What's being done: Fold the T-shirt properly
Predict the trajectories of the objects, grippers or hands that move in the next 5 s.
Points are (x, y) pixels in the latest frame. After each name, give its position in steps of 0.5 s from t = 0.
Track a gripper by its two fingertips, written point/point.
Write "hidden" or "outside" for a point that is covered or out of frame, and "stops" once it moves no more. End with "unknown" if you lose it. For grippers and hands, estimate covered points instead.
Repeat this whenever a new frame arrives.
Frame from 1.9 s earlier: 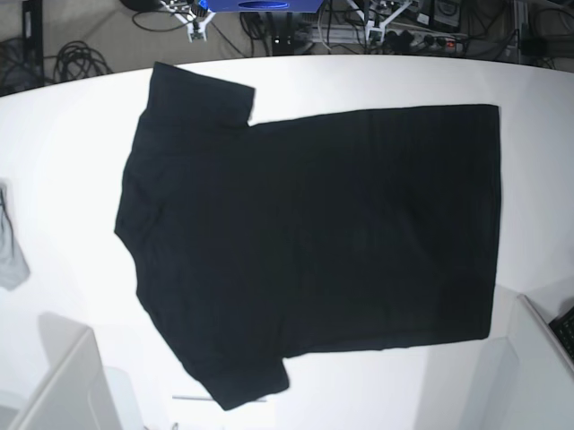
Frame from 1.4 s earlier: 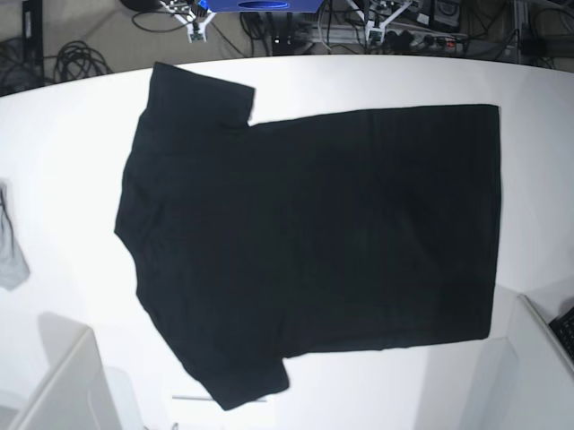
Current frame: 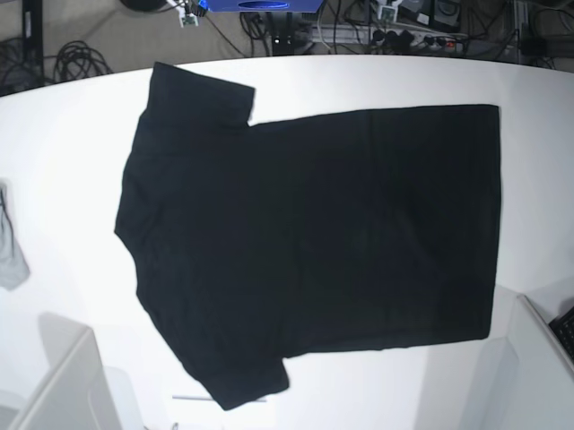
robot's left gripper: (382, 0)/(382, 0) outside outside outside (484, 12)/(484, 12) (525, 51)/(525, 51) (541, 71)/(517, 78) (519, 97)/(488, 106) (511, 99)/(486, 113) (503, 112)/(480, 127) (489, 128)/(475, 137)
robot's right gripper: outside outside outside (128, 14)/(128, 14) (110, 57)/(110, 57) (113, 116)/(112, 116) (129, 138)/(105, 122) (147, 129)/(127, 114) (168, 124)/(147, 112) (163, 117)/(162, 117) (162, 118)/(162, 118)

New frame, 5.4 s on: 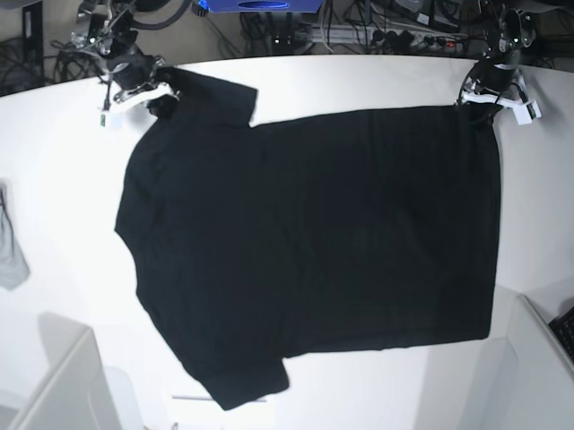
black T-shirt: (305, 235) (303, 215) (309, 201) (310, 209) (311, 220) (314, 235) (315, 243) (315, 247) stops
robot's left gripper: (478, 128)/(478, 128) (485, 111)/(484, 112) (497, 103)/(496, 104) (492, 124)/(491, 124) (488, 149)/(487, 149) (497, 165)/(496, 166) (499, 175)/(499, 175) (506, 185)/(505, 185) (507, 192)/(506, 193) (507, 197)/(506, 197) (518, 206)/(504, 218)
robot's right gripper: (162, 115)/(161, 114) (159, 88)/(158, 88) (157, 81)/(157, 80) (155, 118)/(154, 118) (156, 161)/(155, 161) (160, 197)/(159, 197) (164, 222)/(163, 222) (166, 234)/(166, 234) (174, 247)/(174, 246) (180, 240)/(180, 240) (179, 243)/(164, 235)

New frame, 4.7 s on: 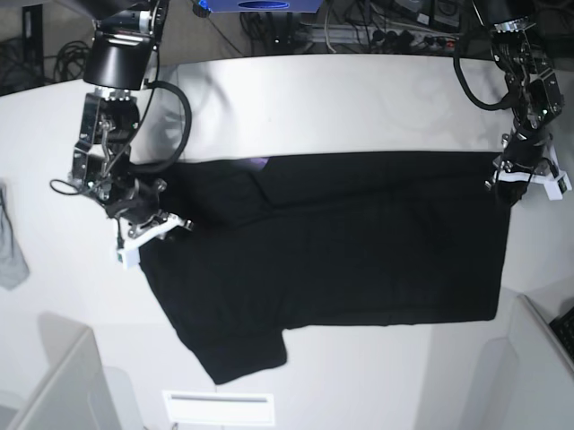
black T-shirt: (316, 249) (316, 249) (316, 249) (316, 249) (316, 249) (316, 249) (314, 245) (310, 229) (309, 202) (308, 181) (308, 181)
robot's left gripper: (511, 199)/(506, 203) (539, 205)/(523, 220) (559, 141)/(544, 161) (537, 147)/(522, 166) (521, 164)/(506, 183) (509, 170)/(494, 188) (499, 173)/(498, 174) (498, 156)/(496, 158) (498, 126)/(497, 128) (498, 107)/(496, 108) (507, 103)/(487, 115)
robot's right gripper: (182, 242)/(176, 239) (138, 240)/(125, 228) (127, 182)/(113, 156) (136, 189)/(124, 164) (136, 193)/(123, 168) (136, 193)/(124, 167) (135, 178)/(134, 176) (120, 168)/(120, 167) (119, 133)/(118, 132) (122, 104)/(121, 103) (126, 112)/(112, 94)

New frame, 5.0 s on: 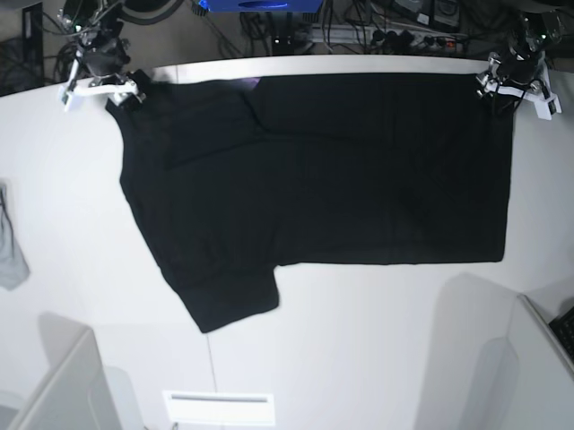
robot's left gripper: (507, 103)/(487, 115) (558, 137)/(533, 157) (559, 139)/(533, 159) (559, 139)/(533, 159) (556, 132)/(531, 152) (559, 147)/(535, 168) (562, 192)/(539, 215) (529, 244)/(501, 262) (509, 256)/(480, 269) (501, 259)/(491, 263) (492, 252)/(491, 253)
robot's right gripper: (126, 112)/(112, 94) (100, 191)/(82, 175) (141, 280)/(120, 268) (173, 304)/(152, 294) (186, 301)/(164, 292) (178, 292)/(170, 289) (175, 289)/(175, 289) (175, 289)/(175, 289) (175, 289)/(175, 289) (175, 289)/(175, 289) (170, 300)/(169, 300)

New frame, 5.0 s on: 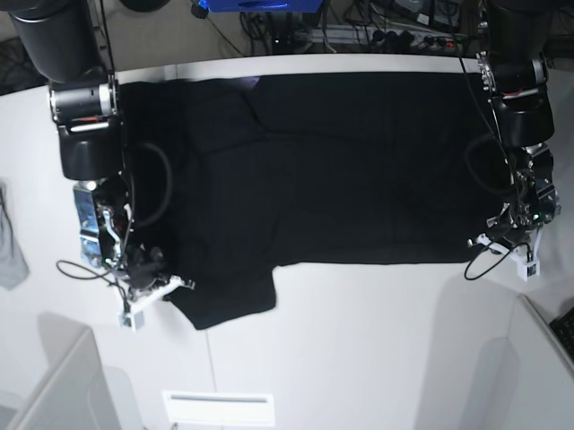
black T-shirt: (308, 181) (307, 179) (306, 172) (307, 163) (308, 143) (308, 137) (308, 134) (309, 133) (310, 133) (308, 139) (301, 163)
robot's left gripper: (492, 252)/(491, 253) (497, 238)/(496, 238) (490, 239)/(489, 239) (507, 230)/(506, 230) (517, 200)/(516, 200) (520, 181)/(519, 181) (518, 172)/(517, 172) (517, 161)/(515, 162) (517, 158)/(495, 162) (490, 156)/(489, 156) (483, 177)/(483, 177)
robot's right gripper: (170, 300)/(169, 300) (164, 290)/(164, 290) (151, 271)/(151, 271) (135, 253)/(135, 253) (118, 226)/(118, 226) (113, 198)/(112, 197) (119, 152)/(119, 152) (120, 145)/(120, 145) (136, 151)/(135, 150) (148, 158)/(147, 158) (123, 209)/(122, 209)

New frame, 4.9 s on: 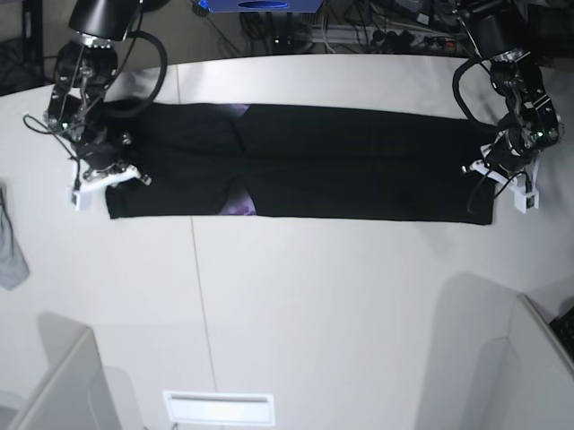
black T-shirt: (300, 163) (301, 162) (301, 161) (305, 161) (313, 160) (321, 160) (313, 159) (295, 159) (279, 159) (275, 159) (274, 159)
robot's left gripper: (482, 182)/(482, 182) (516, 179)/(515, 179) (522, 147)/(489, 160) (501, 169)/(473, 178) (492, 164)/(490, 165) (510, 167)/(507, 168) (458, 173)/(454, 172) (387, 164)/(384, 162) (338, 161)/(334, 160) (330, 165)/(326, 163) (326, 165)/(322, 163)
robot's right gripper: (130, 193)/(129, 193) (128, 208)/(127, 208) (129, 199)/(129, 199) (130, 191)/(130, 191) (132, 181)/(131, 181) stops

